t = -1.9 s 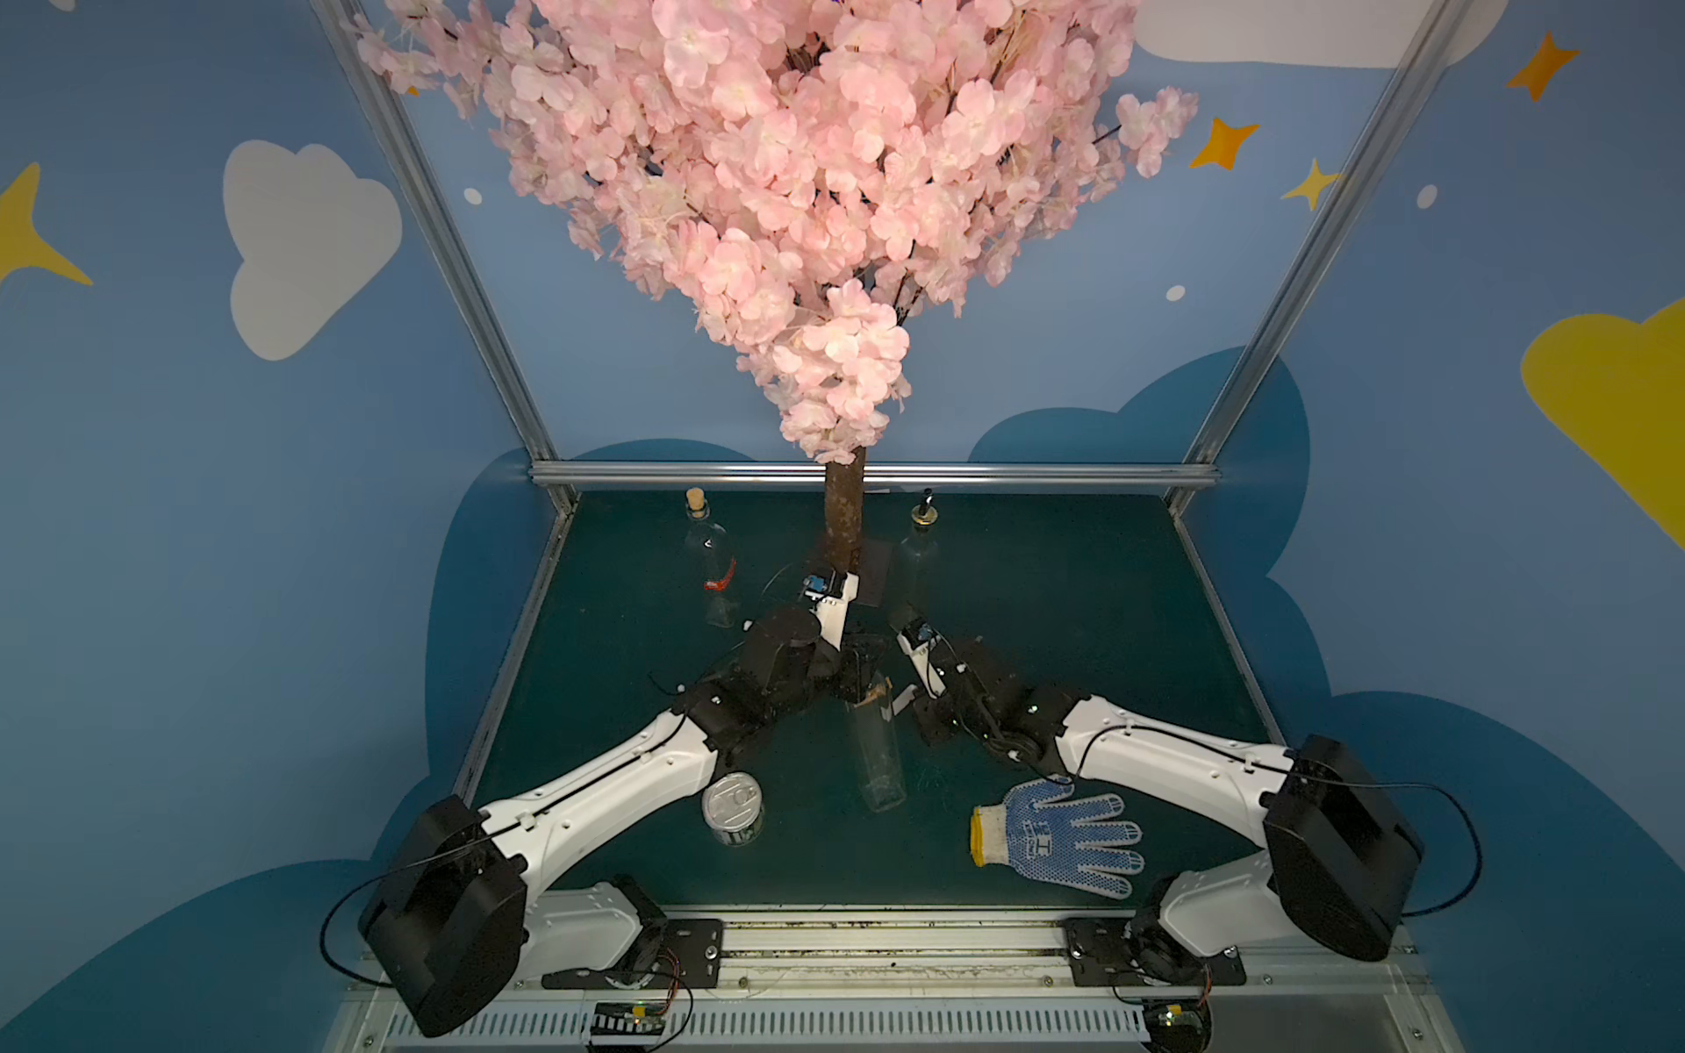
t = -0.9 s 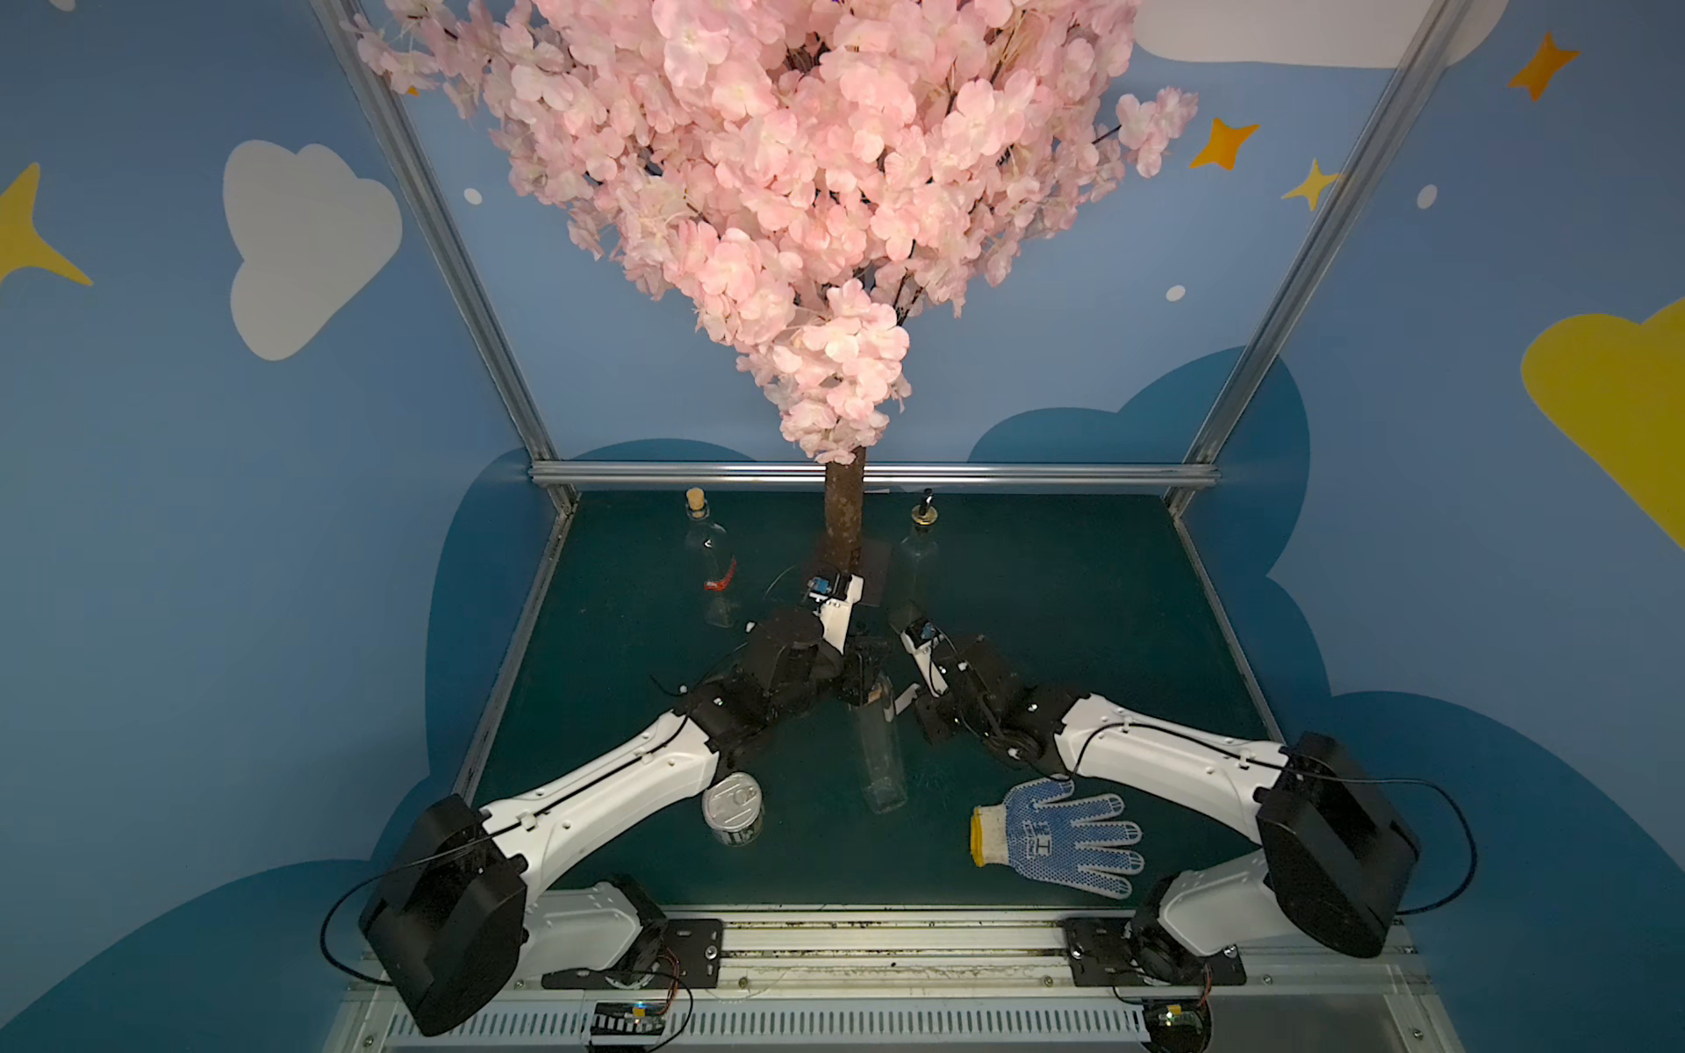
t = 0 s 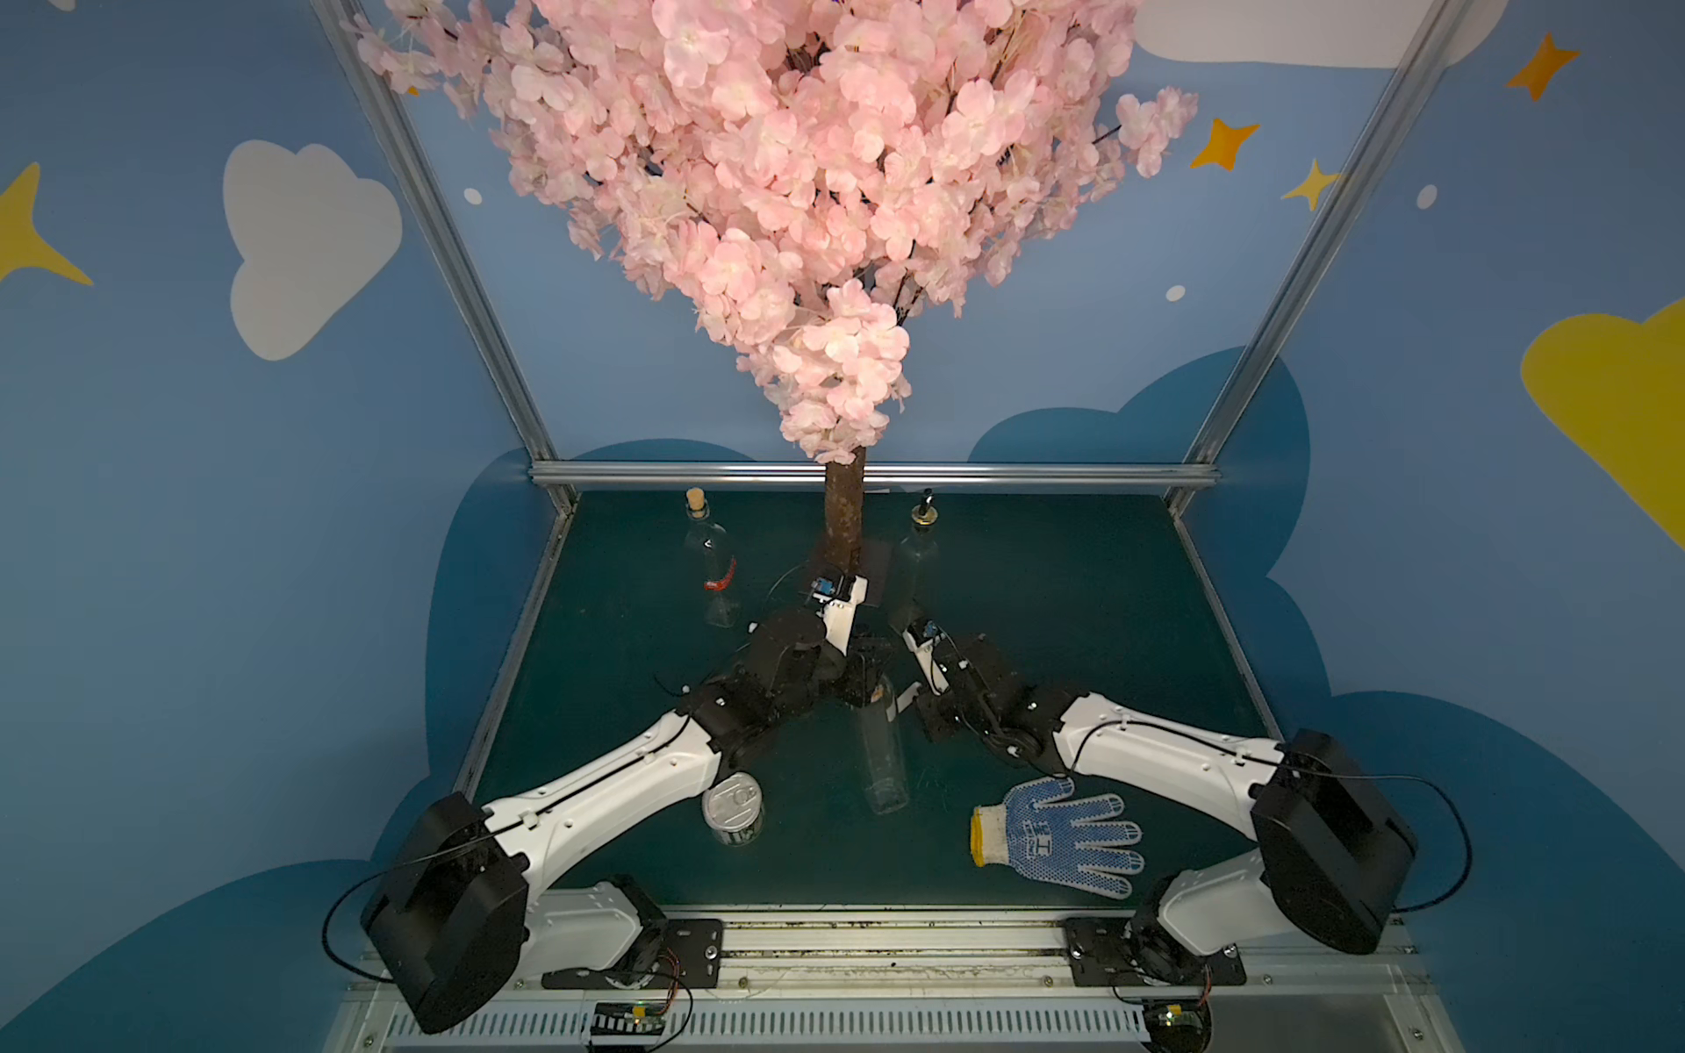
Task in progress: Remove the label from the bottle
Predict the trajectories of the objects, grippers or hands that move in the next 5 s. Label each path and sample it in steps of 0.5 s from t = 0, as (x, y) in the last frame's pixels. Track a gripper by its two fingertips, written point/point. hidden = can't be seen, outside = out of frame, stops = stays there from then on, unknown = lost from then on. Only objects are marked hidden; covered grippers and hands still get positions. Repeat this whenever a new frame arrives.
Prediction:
clear bottle with black cap: (879, 745) (879, 746) (877, 742) (868, 718) (850, 672) (840, 625) (837, 595) stops
left gripper: (861, 679)/(882, 682) (862, 681)/(883, 683) (862, 676)/(883, 679) (853, 655)/(874, 658) (843, 617)/(865, 621) (839, 578)/(864, 583) (834, 551)/(860, 556) (829, 544)/(856, 549) (827, 544)/(858, 551) (822, 539)/(857, 552) (834, 558)/(864, 576)

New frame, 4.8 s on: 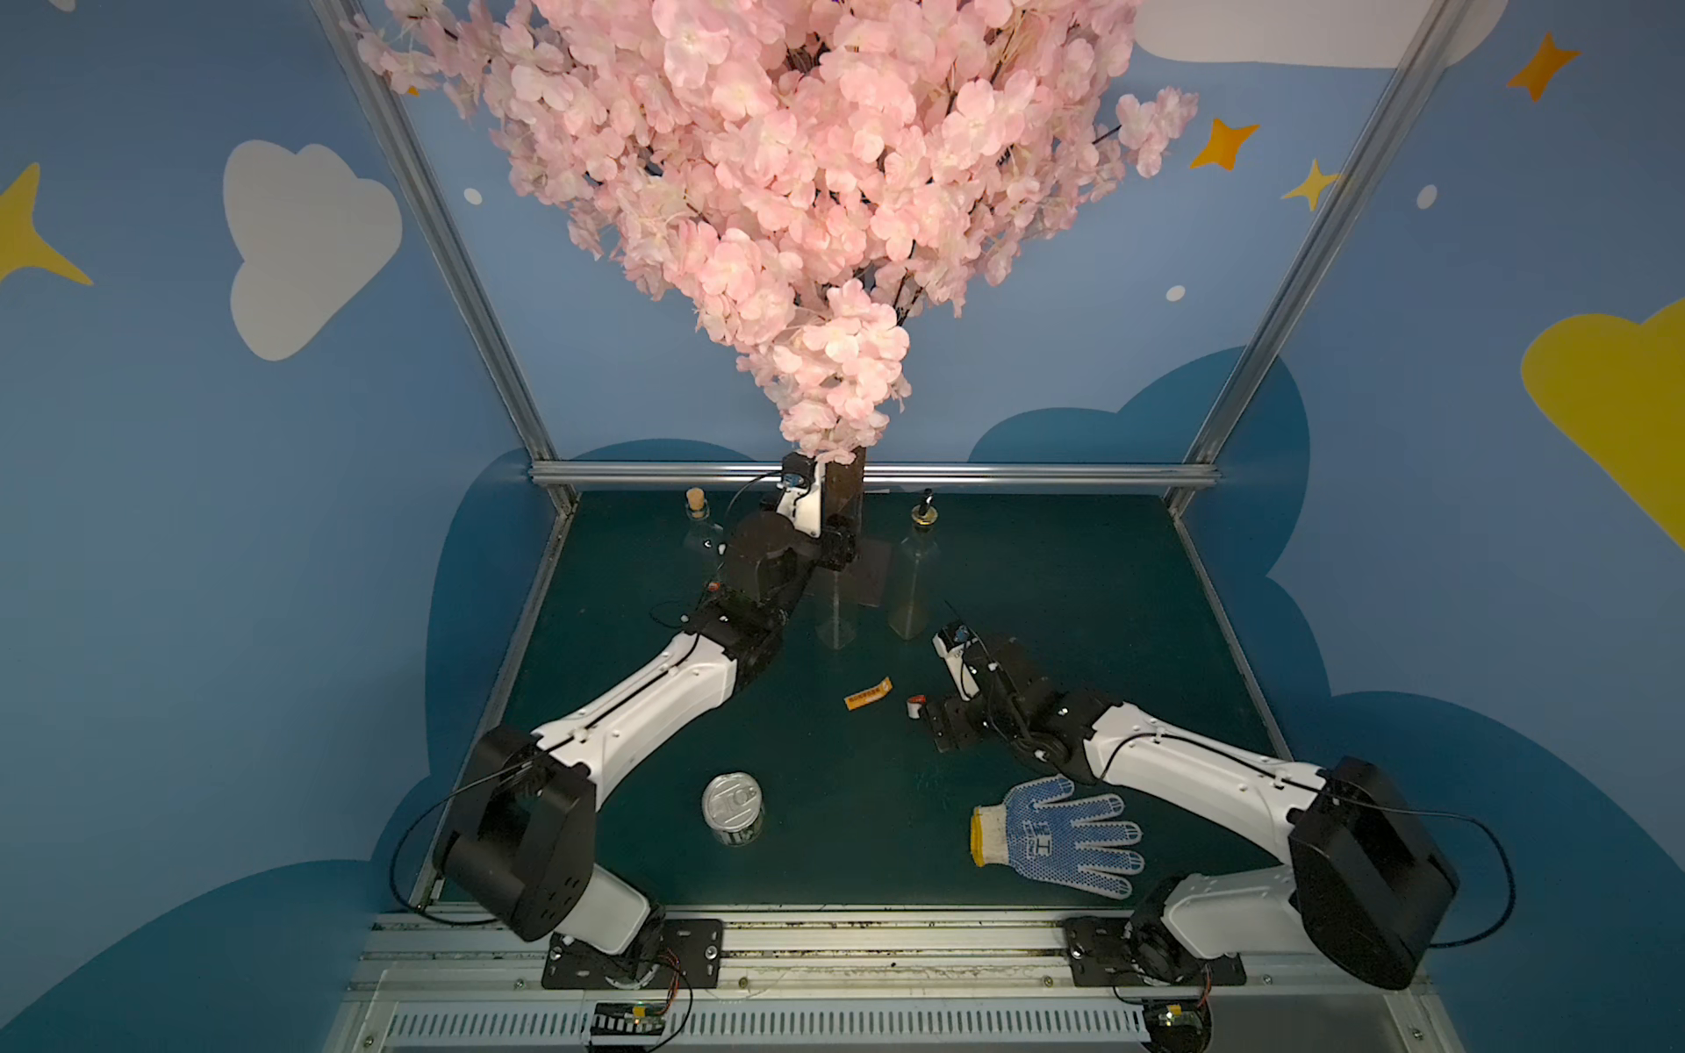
red and white label: (916, 706) (919, 705) (921, 704) (924, 703) (929, 698) (943, 682) (943, 674) (946, 665) (948, 656) (940, 659) (935, 659)
left gripper: (819, 534)/(853, 550) (851, 585)/(877, 605) (884, 636)/(900, 661) (916, 687)/(924, 716) (929, 684)/(935, 708) (940, 674)/(943, 695) (924, 666)/(929, 692) (905, 674)/(911, 700) (906, 681)/(908, 709) (916, 684)/(916, 715) (922, 680)/(922, 712)
right gripper: (922, 703)/(922, 711) (924, 702)/(924, 710) (927, 701)/(927, 709) (929, 700)/(929, 708) (935, 695)/(935, 703) (948, 682)/(948, 690) (948, 674)/(948, 682) (952, 663)/(952, 671) (953, 653)/(953, 661) (945, 657)/(945, 664) (940, 659)/(940, 667)

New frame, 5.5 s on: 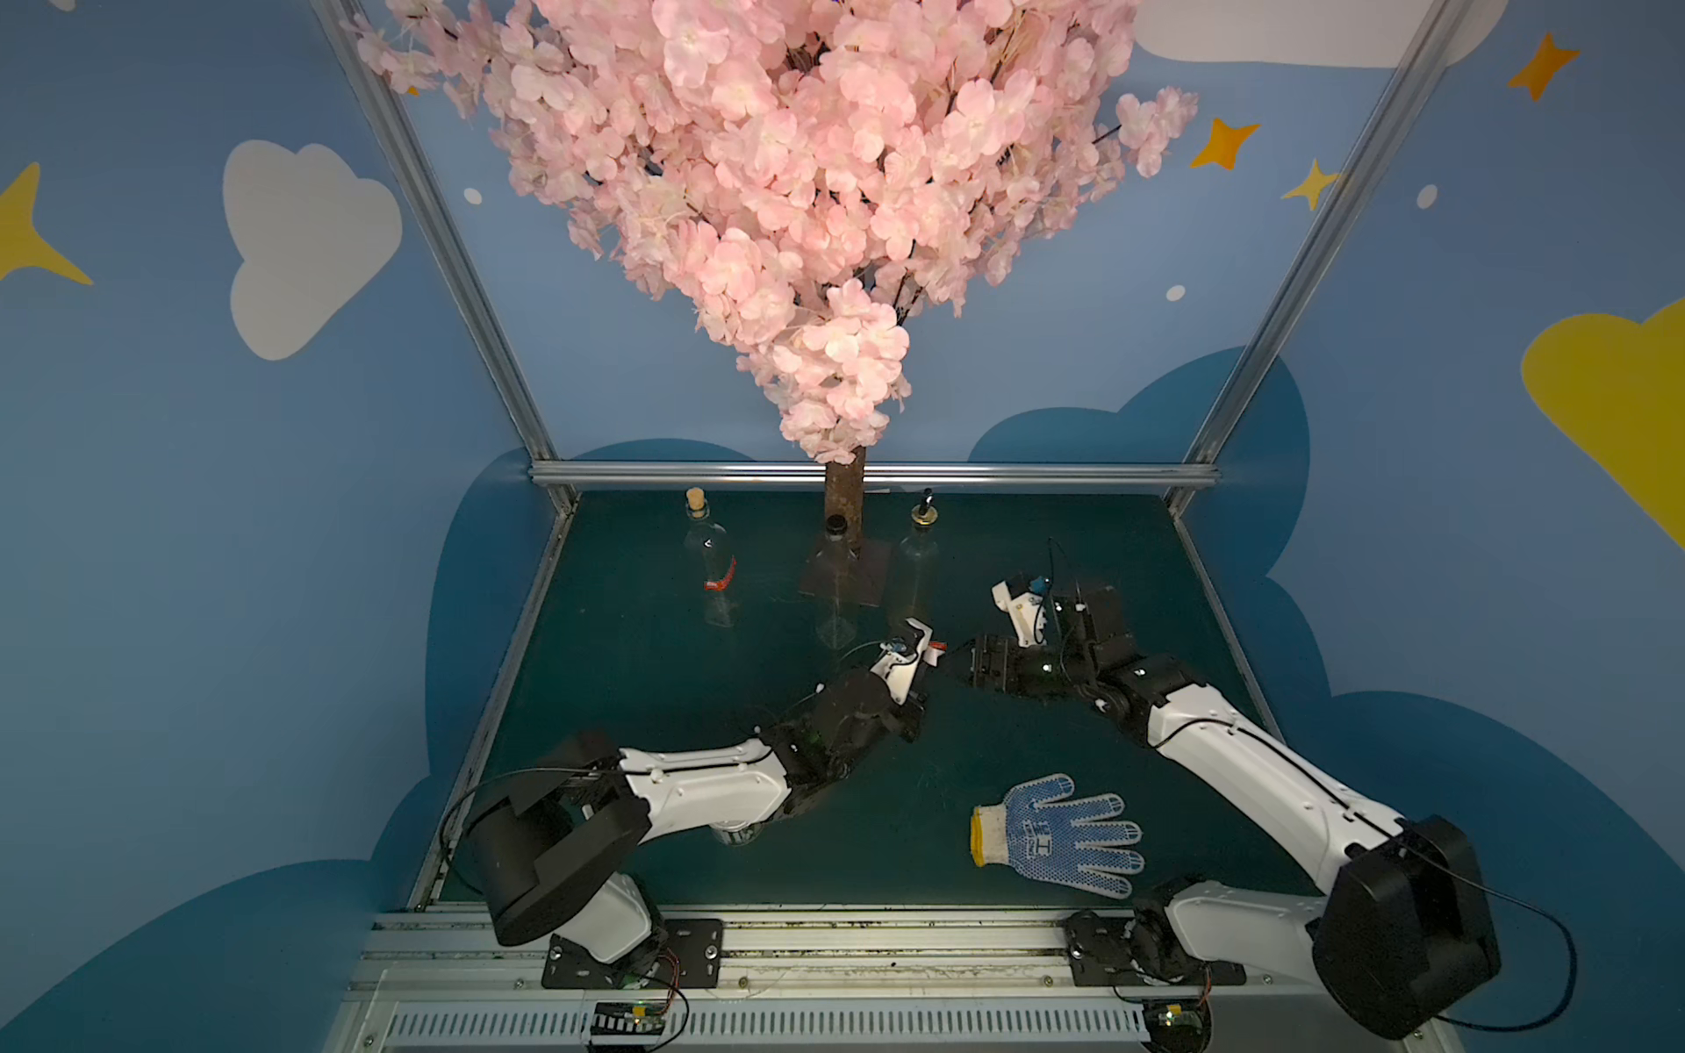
red and white label: (935, 653) (933, 652) (935, 648) (933, 645) (927, 657) (922, 658) (926, 670) (940, 682) (973, 700) stops
left gripper: (927, 671)/(927, 706) (926, 674)/(930, 707) (925, 677)/(933, 702) (924, 679)/(937, 696) (919, 669)/(930, 683) (914, 666)/(924, 677) (912, 658)/(920, 668) (912, 654)/(920, 665) (913, 649)/(923, 662) (873, 630)/(882, 655) (787, 568)/(799, 605)

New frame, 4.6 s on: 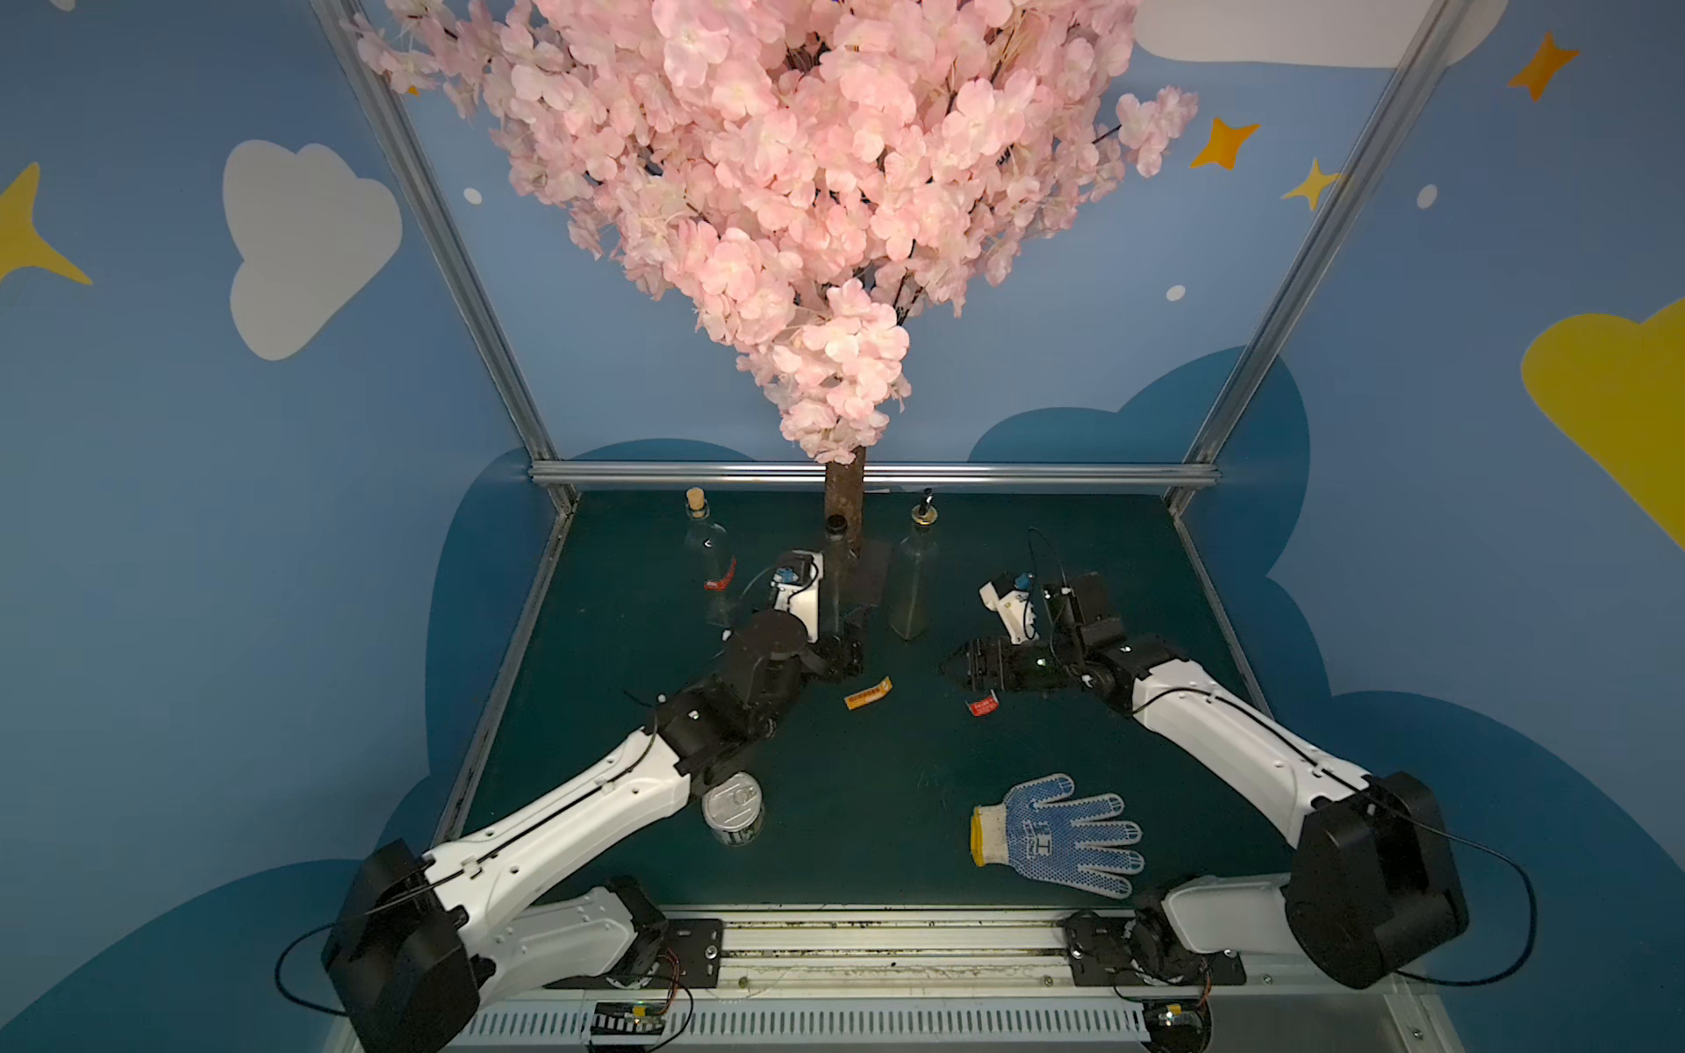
corked bottle with red label: (711, 563) hidden (711, 563) (711, 563) (711, 563) (715, 563) (734, 580) (757, 604) (816, 677) (859, 716) (865, 717)
left gripper: (858, 624)/(866, 653) (761, 548)/(774, 587) (728, 520)/(756, 549) (715, 515)/(750, 533) (702, 518)/(739, 527) (700, 521)/(726, 526) (718, 533)/(742, 538) (742, 551)/(765, 556) (803, 624)/(826, 629) (852, 667)/(875, 672) (862, 675)/(889, 683)

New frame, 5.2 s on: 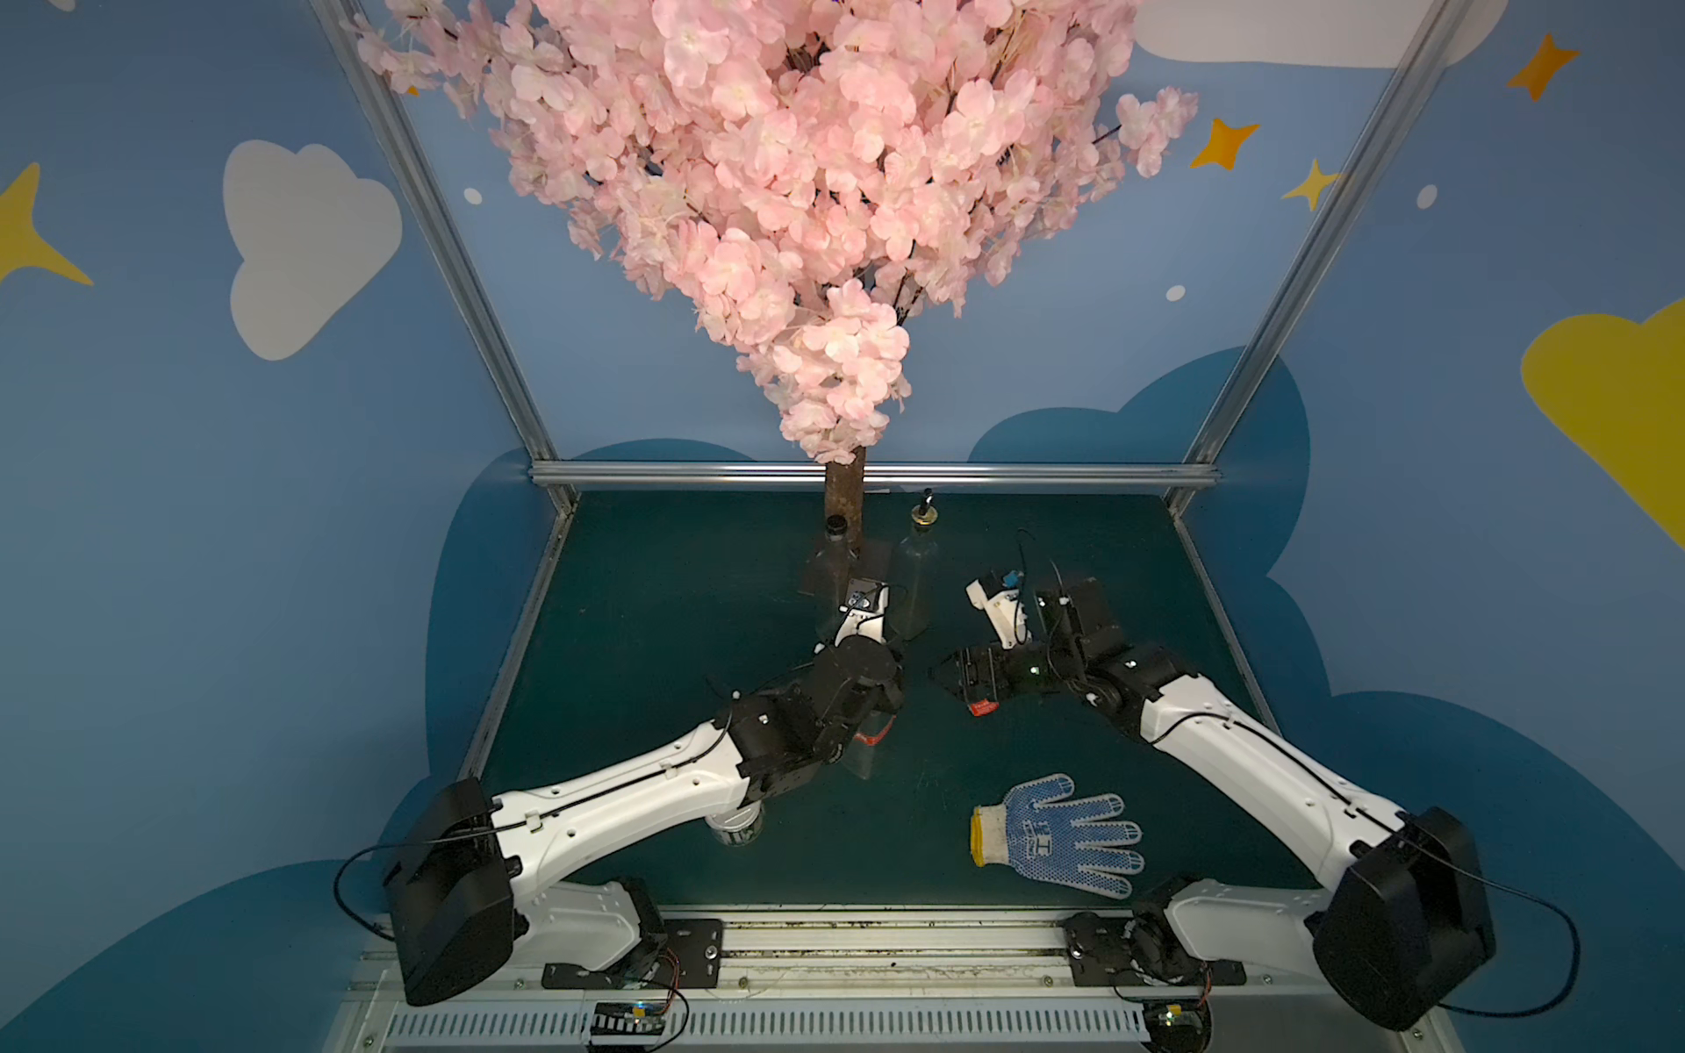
left gripper: (864, 677)/(893, 687) (861, 669)/(895, 695) (851, 664)/(870, 700) (840, 658)/(844, 705) (850, 658)/(850, 708) (852, 658)/(852, 710) (853, 660)/(855, 709) (855, 667)/(863, 702) (862, 670)/(877, 696) (866, 663)/(881, 684) (864, 660)/(877, 678)
right gripper: (929, 666)/(927, 684) (927, 669)/(924, 687) (913, 680)/(914, 697) (899, 692)/(904, 707) (878, 732)/(876, 743) (862, 730)/(858, 743) (858, 723)/(853, 735) (858, 721)/(853, 732) (867, 726)/(864, 739) (887, 737)/(884, 753) (885, 733)/(883, 752)

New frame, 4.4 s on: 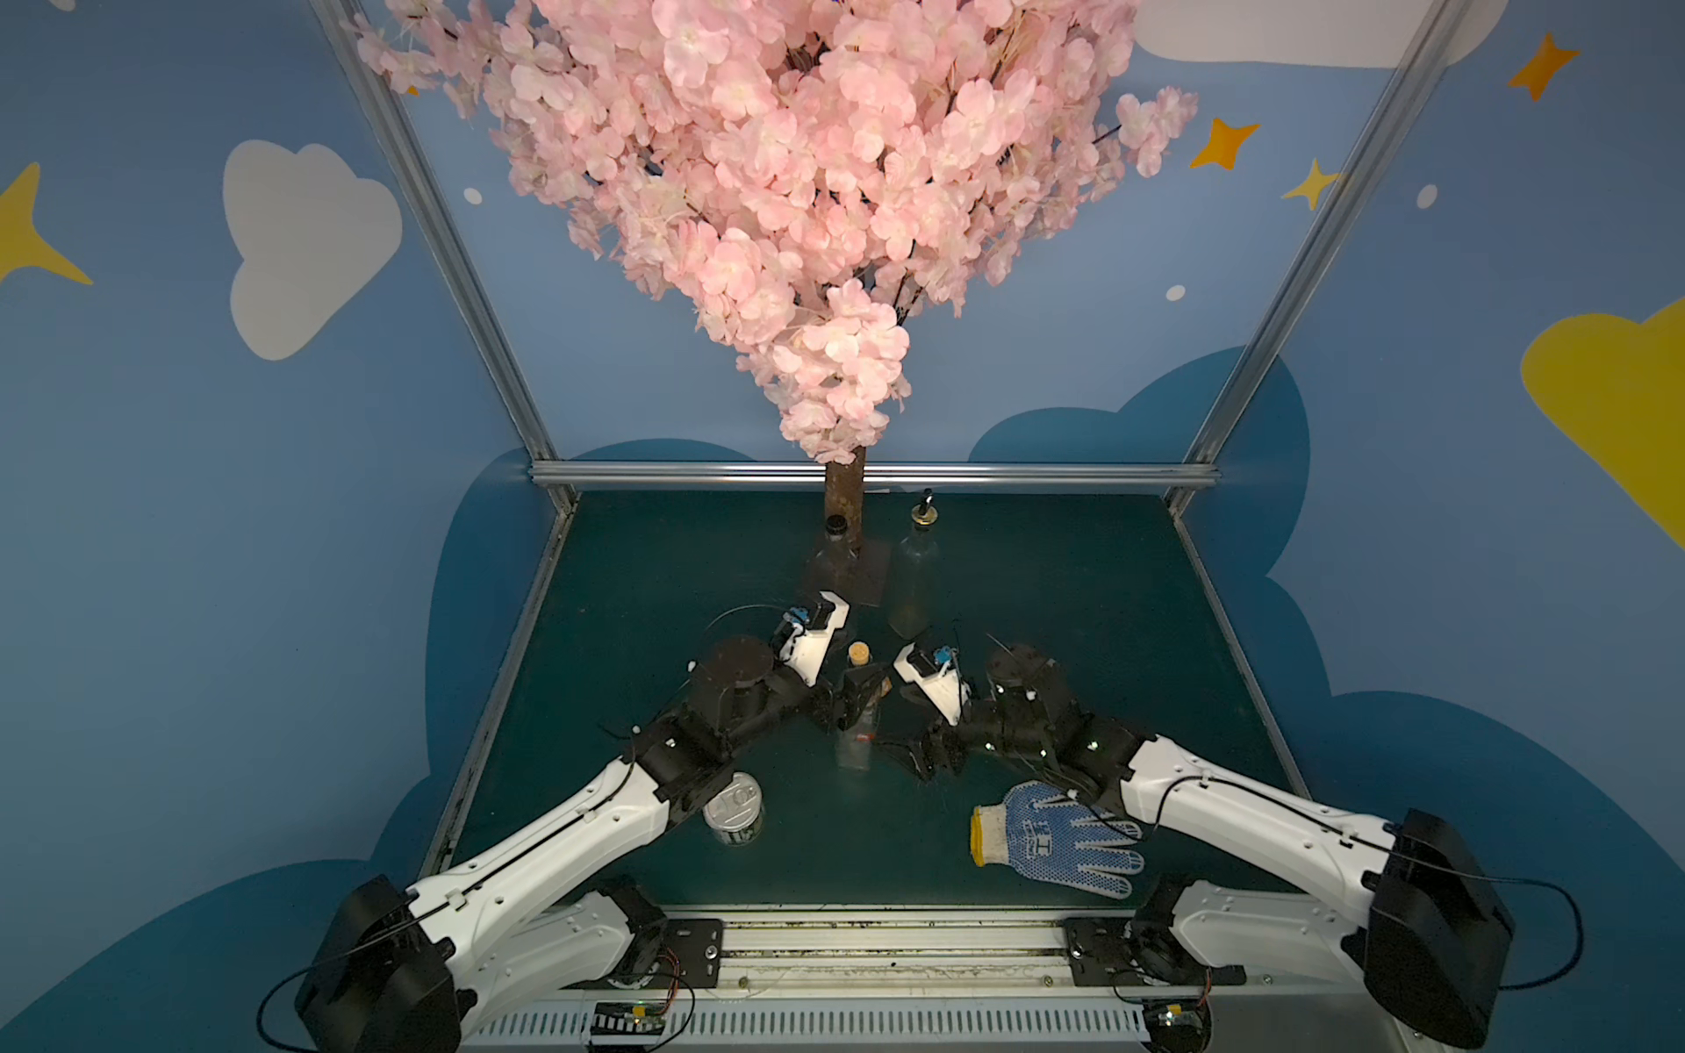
left gripper: (866, 663)/(882, 684) (864, 660)/(878, 679) (862, 657)/(873, 673) (856, 657)/(870, 671) (848, 663)/(867, 675) (831, 680)/(852, 684) (819, 686)/(840, 683) stops

